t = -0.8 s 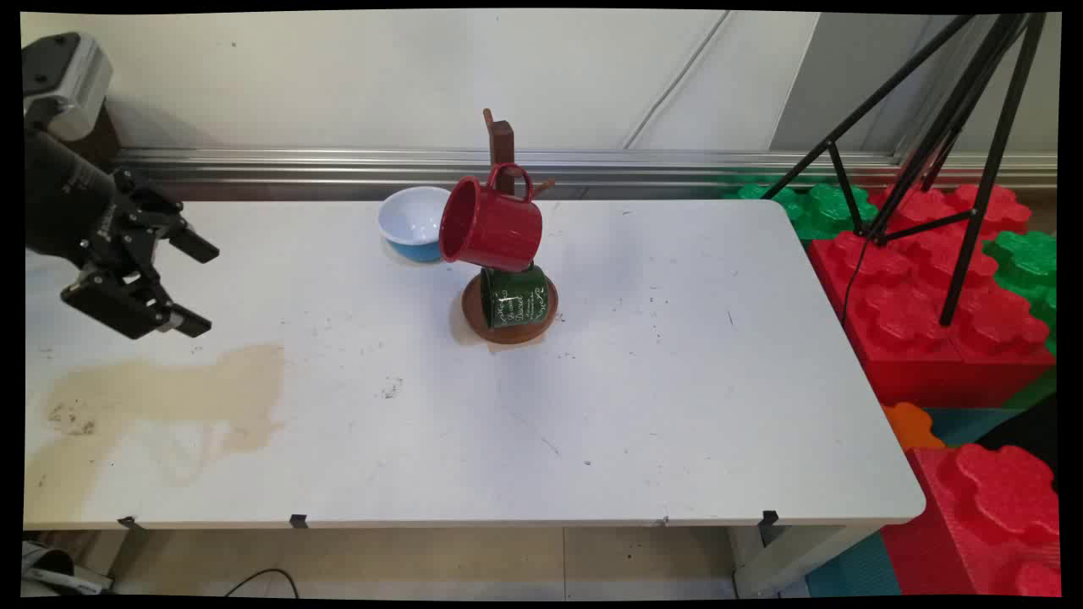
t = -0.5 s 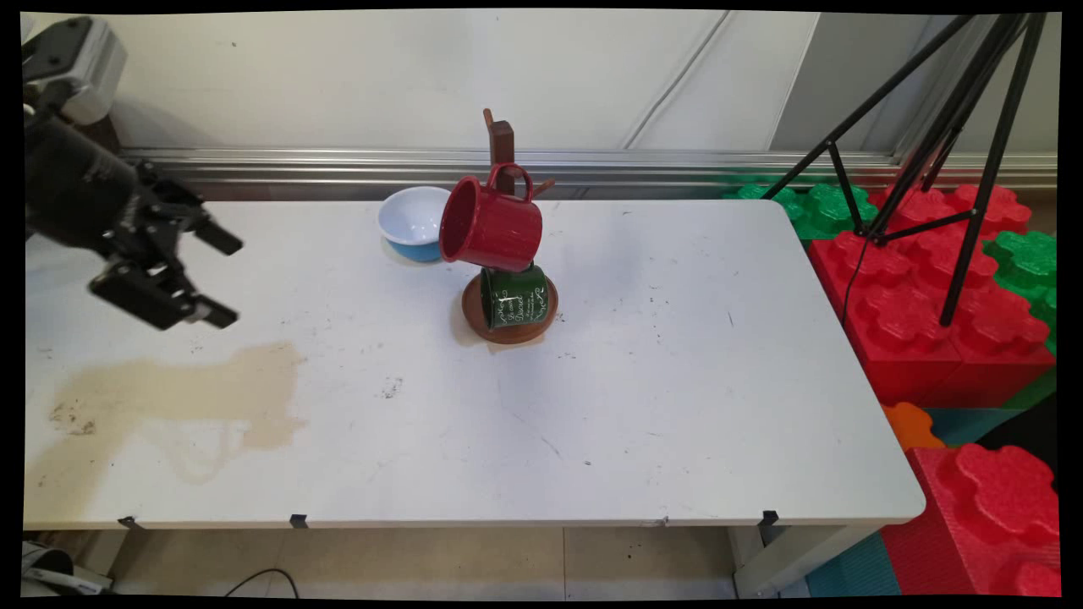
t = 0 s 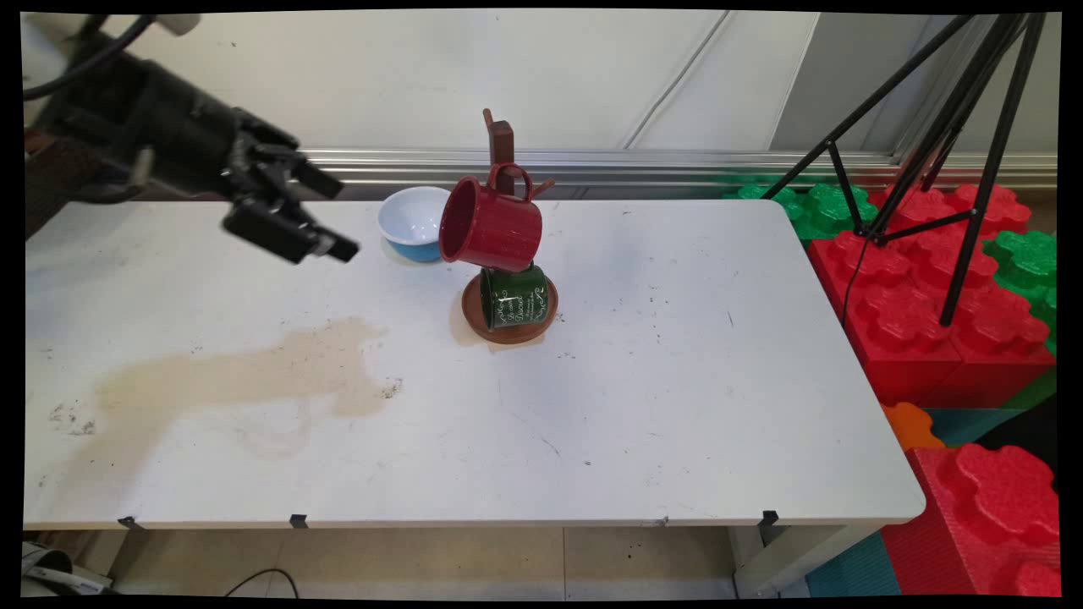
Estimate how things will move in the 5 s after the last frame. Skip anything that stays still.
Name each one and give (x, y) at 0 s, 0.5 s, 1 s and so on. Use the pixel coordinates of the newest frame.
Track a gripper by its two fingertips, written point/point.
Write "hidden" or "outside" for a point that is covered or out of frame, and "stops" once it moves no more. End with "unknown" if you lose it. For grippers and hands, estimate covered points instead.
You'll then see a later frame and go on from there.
red mug: (492, 223) (492, 223) (492, 223) (492, 223) (492, 220) (489, 211) (485, 205) (486, 216) (486, 237) (447, 275) (388, 311)
robot gripper: (354, 252)/(340, 188) (430, 233)/(404, 177) (479, 247)/(447, 194) (509, 258)/(476, 208) (513, 249)/(494, 221) (506, 238)/(498, 224) (500, 235)/(493, 222) (499, 247)/(492, 233) (494, 271)/(489, 255) (452, 310)/(449, 293) (391, 347)/(390, 330)

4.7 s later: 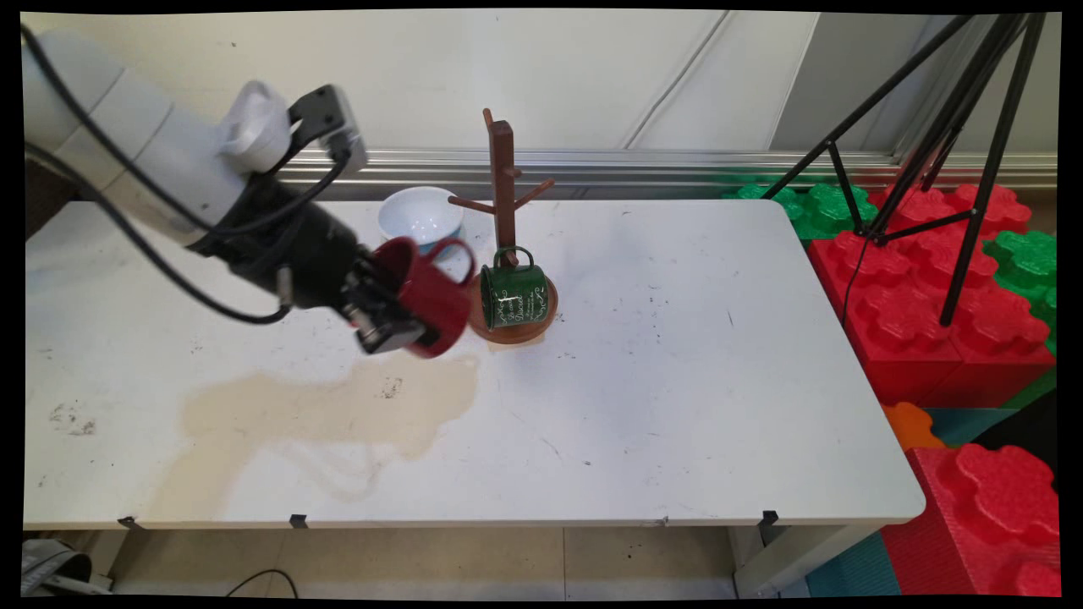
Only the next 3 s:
red mug: (416, 296) (363, 324) (310, 352) (313, 358) (331, 360) (346, 363) (352, 365)
robot gripper: (421, 332)/(420, 315) (364, 361)/(365, 343) (306, 391)/(310, 372) (308, 397)/(313, 377) (326, 396)/(331, 378) (341, 397)/(346, 380) (347, 401)/(352, 382)

